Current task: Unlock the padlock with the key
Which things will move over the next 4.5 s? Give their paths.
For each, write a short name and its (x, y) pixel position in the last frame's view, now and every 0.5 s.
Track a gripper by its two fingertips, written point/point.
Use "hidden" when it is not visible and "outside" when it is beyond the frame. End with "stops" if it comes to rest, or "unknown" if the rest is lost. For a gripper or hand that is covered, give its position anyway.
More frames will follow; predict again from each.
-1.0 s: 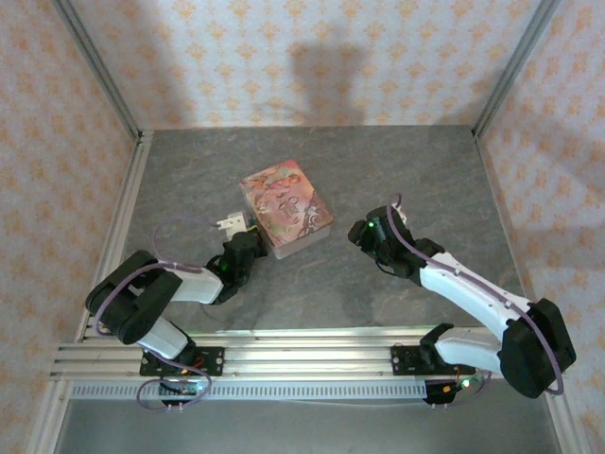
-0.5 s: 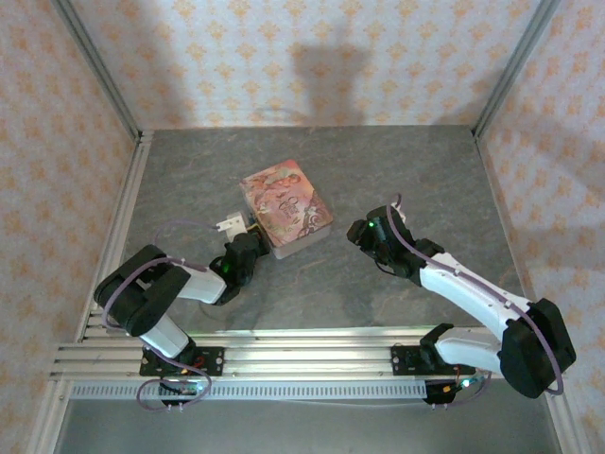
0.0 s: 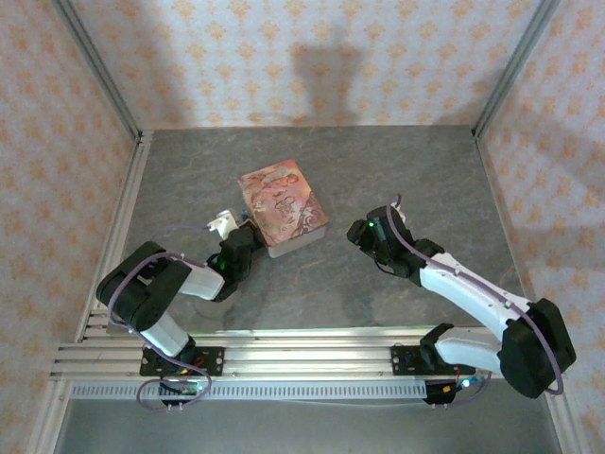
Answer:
small blue padlock with key: (246, 217) (252, 233) (254, 247) (244, 248) stops
robot's left gripper: (248, 222)/(248, 222) (246, 212)/(246, 212) (247, 235)/(247, 235) (208, 231)/(230, 227) (168, 199)/(204, 191) (177, 215)/(211, 211) (181, 189)/(215, 186) (178, 208)/(212, 204) (183, 209)/(216, 206) (184, 212)/(217, 210)
robot's right gripper: (354, 231)/(368, 241) (354, 232)/(369, 242) (363, 235)/(378, 244) (390, 223)/(418, 237) (428, 223)/(463, 239) (424, 218)/(456, 232) (419, 207)/(450, 219) stops

